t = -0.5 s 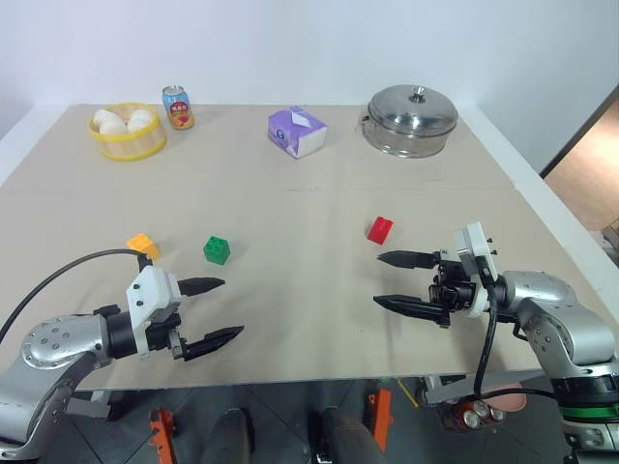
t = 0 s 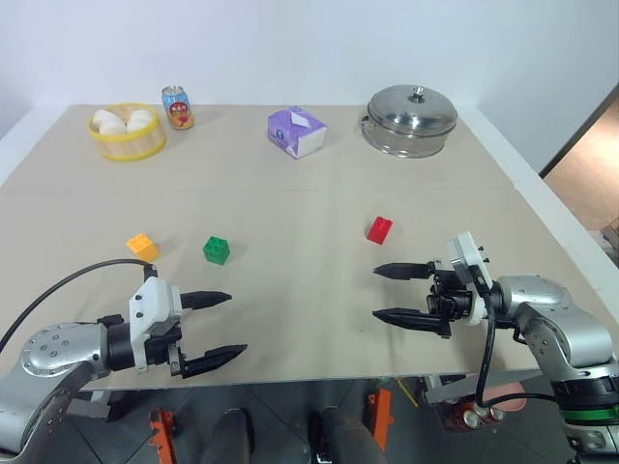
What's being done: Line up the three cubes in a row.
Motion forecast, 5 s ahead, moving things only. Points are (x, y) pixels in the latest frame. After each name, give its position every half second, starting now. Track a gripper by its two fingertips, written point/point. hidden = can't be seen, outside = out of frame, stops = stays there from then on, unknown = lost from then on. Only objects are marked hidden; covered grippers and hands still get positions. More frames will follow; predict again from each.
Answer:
red cube block: (379, 230) (379, 230) (378, 229) (377, 228) (363, 255) (349, 283) (347, 297) stops
left gripper: (232, 297)/(248, 345) (255, 267)/(276, 310) (278, 237)/(305, 275) (296, 207)/(328, 241) (284, 237)/(305, 279) (271, 268)/(282, 318) (267, 267)/(278, 318) (264, 259)/(278, 308) (179, 211)/(221, 223) (198, 245)/(246, 250) (209, 248)/(242, 253)
right gripper: (373, 270)/(372, 312) (377, 253)/(371, 289) (381, 236)/(369, 266) (383, 224)/(368, 244) (367, 247)/(358, 269) (351, 270)/(349, 294) (349, 283)/(349, 308) (342, 281)/(350, 317) (310, 213)/(309, 254) (304, 202)/(299, 240) (304, 203)/(299, 242)

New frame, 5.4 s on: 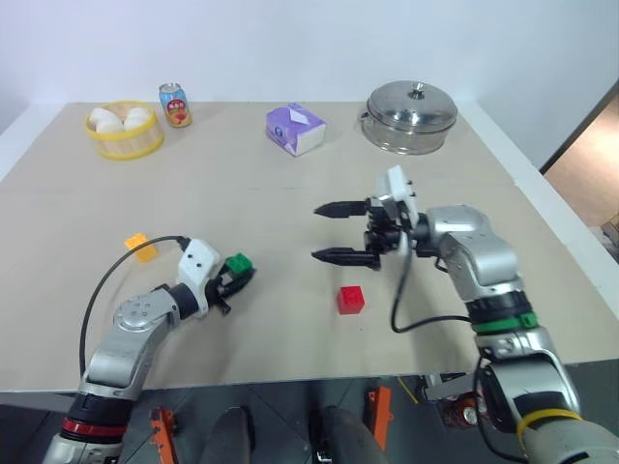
green cube block: (239, 267) (263, 283) (286, 298) (291, 302) stops
yellow cube block: (140, 248) (140, 248) (140, 248) (140, 248) (140, 248) hidden hidden (136, 248) (145, 246) (221, 291) (229, 298)
left gripper: (230, 261)/(256, 269) (259, 274)/(279, 289) (287, 286)/(301, 309) (293, 288)/(306, 313) (298, 285)/(306, 327) (196, 212)/(223, 243) (158, 227)/(186, 253) (128, 240)/(156, 260) (138, 243)/(162, 254) (219, 281)/(234, 305) (228, 288)/(239, 323)
right gripper: (313, 212)/(310, 253) (330, 227)/(328, 270) (346, 242)/(346, 288) (349, 244)/(349, 290) (348, 242)/(349, 289) (317, 201)/(317, 251) (301, 202)/(301, 251) (289, 203)/(287, 252) (294, 204)/(291, 254) (326, 233)/(330, 283) (327, 233)/(331, 284)

